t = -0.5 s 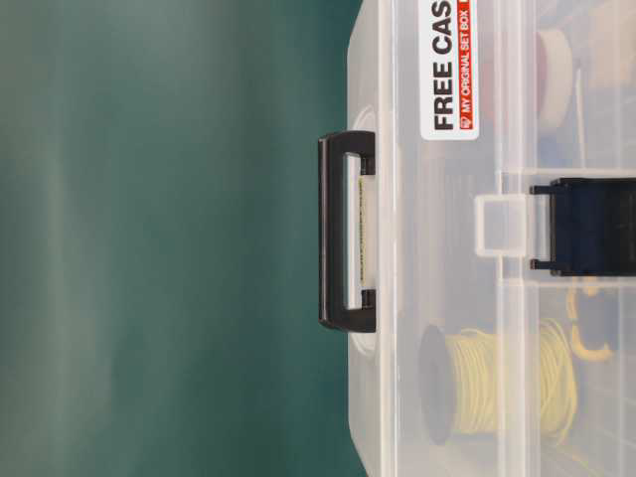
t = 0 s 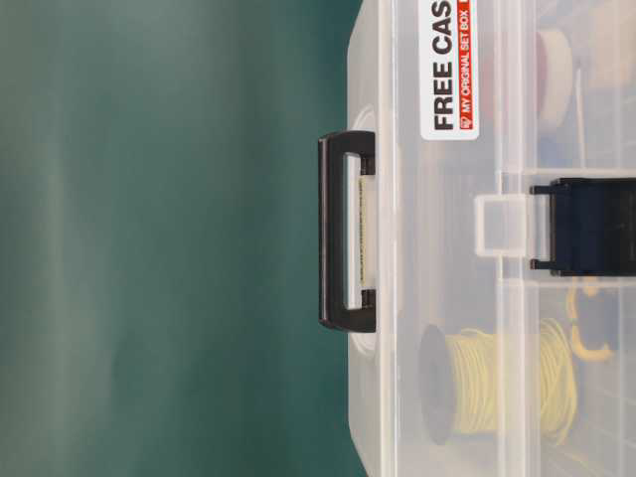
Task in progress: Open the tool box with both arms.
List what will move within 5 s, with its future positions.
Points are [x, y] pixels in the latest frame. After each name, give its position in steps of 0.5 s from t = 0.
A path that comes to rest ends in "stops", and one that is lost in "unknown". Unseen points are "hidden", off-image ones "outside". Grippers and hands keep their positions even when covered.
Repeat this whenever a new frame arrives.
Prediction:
translucent toolbox lid: [424, 232] [424, 232] [424, 232] [424, 232] [425, 231] [424, 231] [411, 231] [383, 232] [353, 233] [326, 234] [312, 236]

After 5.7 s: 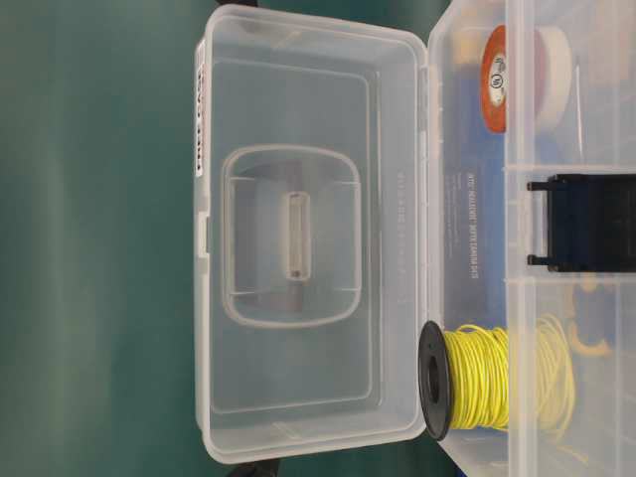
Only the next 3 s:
translucent toolbox lid: [308, 236] [323, 236] [338, 236] [347, 236] stops

